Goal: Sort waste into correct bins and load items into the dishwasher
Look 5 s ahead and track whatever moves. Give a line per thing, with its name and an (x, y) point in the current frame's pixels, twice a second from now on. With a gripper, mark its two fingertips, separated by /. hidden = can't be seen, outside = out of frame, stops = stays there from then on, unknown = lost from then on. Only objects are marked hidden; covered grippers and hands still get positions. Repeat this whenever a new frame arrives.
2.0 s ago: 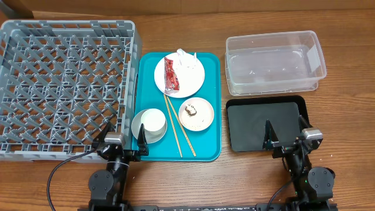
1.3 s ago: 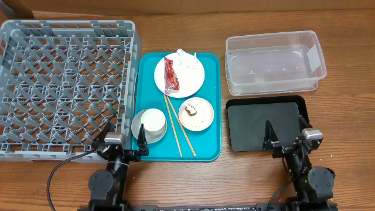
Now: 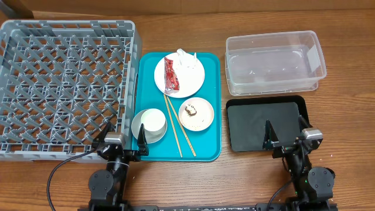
crumpled white napkin: (187, 63) (187, 63) (187, 63) (187, 63) (187, 63) (187, 63) (187, 63) (187, 63) (187, 64) (187, 66) (203, 66)
robot's left gripper: (111, 123)/(142, 125) (111, 123)/(142, 125) (112, 132)/(143, 133) (110, 128)/(142, 128) (100, 129)/(132, 123) (94, 132)/(124, 123) stops
robot's right gripper: (268, 121)/(299, 117) (268, 121)/(299, 117) (268, 121)/(296, 120) (265, 109)/(295, 109) (257, 91)/(286, 94) (236, 78)/(264, 77) (195, 52)/(224, 45) (178, 60)/(201, 54) (175, 71)/(195, 67) (184, 72)/(188, 71) (206, 52)/(206, 52)

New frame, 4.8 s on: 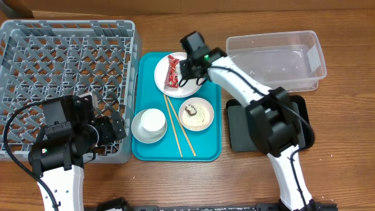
crumpled white napkin: (186, 67) (229, 65) (257, 66) (258, 69) stops
red wrapper: (172, 72) (178, 71) (182, 70) (182, 70) (182, 70) (182, 70) hidden (205, 70) (257, 55) (267, 70) (267, 71)
robot's right gripper: (191, 69)/(191, 69) (247, 33)/(247, 34) (237, 33)/(258, 37) (183, 67)/(201, 53) (178, 86)/(189, 66) (179, 84)/(189, 66) (187, 81)/(189, 78) (199, 66)/(199, 65) (257, 37)/(271, 42) (265, 44)/(285, 54) (271, 62)/(294, 71)

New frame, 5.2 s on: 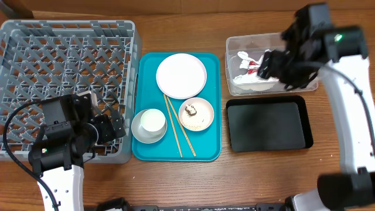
pale pink bowl: (196, 114) (196, 114) (196, 114) (196, 114) (196, 114) hidden (242, 101) (250, 112) (256, 112) (262, 111) (260, 108)
white rice: (196, 116) (196, 116) hidden hidden hidden hidden (244, 104) (257, 117) (262, 121) (267, 125) (267, 125)
brown food scrap: (190, 110) (190, 110) hidden hidden hidden hidden hidden hidden hidden (278, 125) (278, 125)
robot's right gripper: (257, 76)/(280, 81) (199, 112)/(221, 105) (178, 123)/(195, 115) (177, 128)/(187, 122) (184, 124)/(184, 124) (197, 105)/(197, 105) (233, 93)/(233, 93) (248, 105)/(248, 105) (266, 100)/(266, 100) (268, 97)/(268, 97) (263, 97)/(262, 97)

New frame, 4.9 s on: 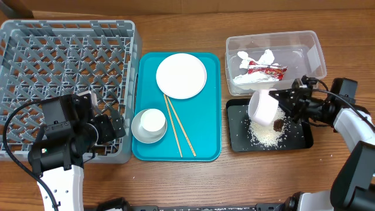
pale pink bowl: (263, 107) (249, 111) (223, 98) hidden hidden (199, 109) stops
white cup: (153, 121) (153, 121) (153, 121) (153, 121) (153, 121) (153, 121) (154, 122) (163, 110) (177, 87) (183, 84) (190, 81)
grey bowl: (149, 126) (149, 126) (149, 126) (149, 126) (149, 126) (149, 126) (149, 126) (152, 125) (156, 123) stops
robot's left gripper: (94, 130)/(123, 120) (94, 130)/(123, 120) (94, 130)/(123, 120) (94, 130)/(123, 120) (94, 130)/(123, 120) (94, 130)/(123, 120) (94, 130)/(123, 120) (94, 129)/(123, 120) (110, 111)/(137, 107) (163, 86)/(182, 97) (188, 79)/(199, 97)
robot's right gripper: (268, 95)/(267, 95) (244, 102)/(244, 102) (209, 100)/(209, 100) (185, 117)/(185, 116) (185, 121)/(193, 116) (163, 106)/(174, 99) (163, 120)/(170, 117) (170, 117)/(170, 116) (204, 73)/(204, 73) (210, 81)/(211, 81) (205, 84)/(205, 84)

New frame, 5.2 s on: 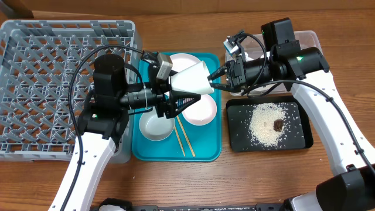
white cup: (192, 80) (192, 80) (193, 81) (193, 81) (193, 82) (192, 82) (192, 81) (184, 78) (162, 80) (107, 101) (90, 113)
robot's left gripper: (192, 80)/(199, 96) (192, 80)/(199, 96) (187, 75)/(196, 94) (190, 78)/(197, 95) (194, 79)/(202, 99) (191, 76)/(199, 96) (190, 73)/(199, 95) (190, 76)/(197, 92) (156, 80)/(168, 85) (98, 114)/(115, 107) (74, 126)/(92, 117)
robot's right gripper: (204, 84)/(205, 85) (205, 85)/(205, 85) (206, 86)/(206, 86) (206, 86)/(206, 86) (204, 87)/(204, 87) (204, 86)/(204, 86) (204, 87)/(205, 87) (204, 86)/(206, 88) (225, 77)/(235, 82) (278, 91)/(292, 98) (287, 94)/(303, 101)

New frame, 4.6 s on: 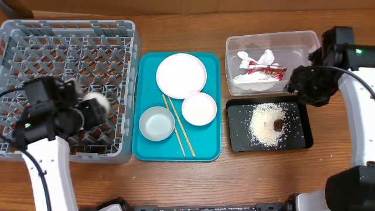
white cup: (96, 105) (88, 115) (91, 120) (94, 121) stops
grey bowl: (156, 123) (156, 123) (156, 123) (156, 123) (156, 123) (156, 123) (154, 123) (139, 97) (119, 64) (110, 60) (109, 64)
robot's left gripper: (87, 119)/(105, 111) (74, 126)/(92, 117) (77, 131)/(102, 118) (86, 107)/(112, 95) (149, 98)/(177, 102) (160, 121)/(179, 126) (171, 130)/(172, 130) (171, 110)/(171, 110) (131, 64)/(131, 64) (116, 61)/(116, 61) (115, 64)/(115, 64)
robot's right gripper: (284, 92)/(299, 99) (287, 94)/(303, 101) (287, 96)/(304, 103) (281, 96)/(309, 108) stops

